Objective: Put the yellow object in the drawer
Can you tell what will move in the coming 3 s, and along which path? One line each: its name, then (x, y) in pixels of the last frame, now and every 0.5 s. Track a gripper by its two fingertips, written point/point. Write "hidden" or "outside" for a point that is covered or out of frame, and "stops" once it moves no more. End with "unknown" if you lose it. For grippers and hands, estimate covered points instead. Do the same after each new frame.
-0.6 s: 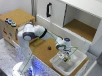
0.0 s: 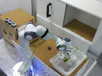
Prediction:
small yellow object: (67, 60) (67, 59) (65, 53) (62, 43) (56, 34) hidden (28, 26)
gripper: (70, 59)/(67, 56) (69, 58)/(67, 57) (70, 55)/(69, 54) (67, 43)/(65, 41) (55, 31)/(54, 30) (40, 25)/(38, 24) (29, 25)/(27, 25)

